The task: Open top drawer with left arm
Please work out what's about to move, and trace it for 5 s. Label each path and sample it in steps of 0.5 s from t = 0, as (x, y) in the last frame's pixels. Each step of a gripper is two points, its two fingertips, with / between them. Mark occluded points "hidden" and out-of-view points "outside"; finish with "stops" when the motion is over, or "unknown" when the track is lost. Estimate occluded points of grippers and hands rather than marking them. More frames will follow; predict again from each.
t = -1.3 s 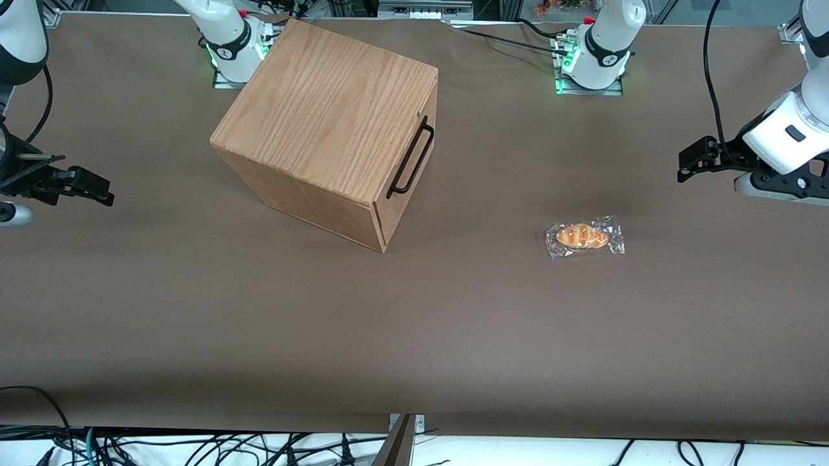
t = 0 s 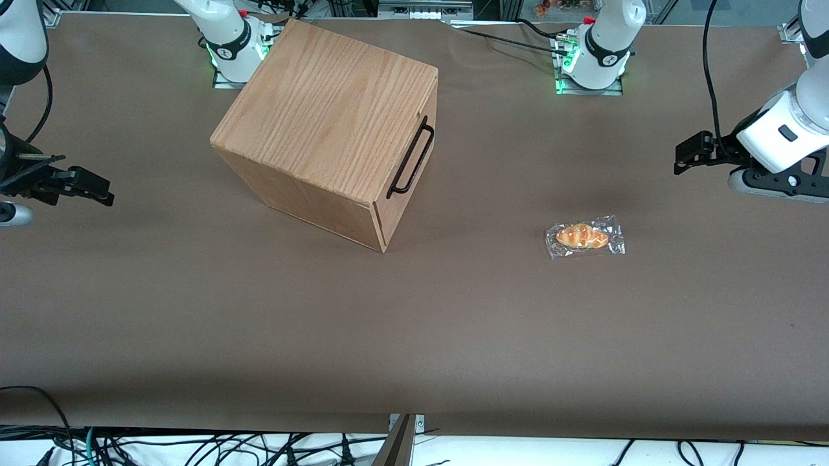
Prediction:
wooden top drawer with black handle: (346, 135) (346, 135) (346, 135) (346, 135) (346, 135) (346, 135) (346, 135) (350, 136) (369, 143) (387, 150) (400, 154)
gripper: (678, 170)/(730, 177) (666, 161)/(717, 170) (559, 135)/(604, 152) (462, 148)/(504, 167) (419, 147)/(457, 165) (412, 153)/(448, 170) (415, 154)/(450, 170) (421, 158)/(456, 176) (442, 171)/(478, 187) (458, 178)/(494, 195) (470, 183)/(506, 199)

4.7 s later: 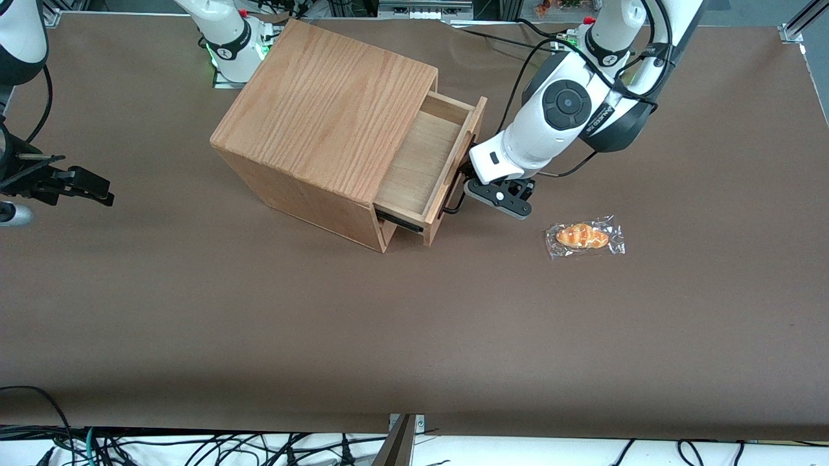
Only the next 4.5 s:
wooden top drawer with black handle: (395, 153) (405, 156) (414, 160) stops
gripper: (466, 182)/(502, 199) (473, 183)/(509, 200) (484, 187)/(520, 204) (494, 192)/(531, 208) (492, 189)/(527, 205) (486, 182)/(522, 197) (509, 170)/(548, 186) (598, 183)/(645, 192) (658, 180)/(712, 185) (658, 180)/(712, 185)

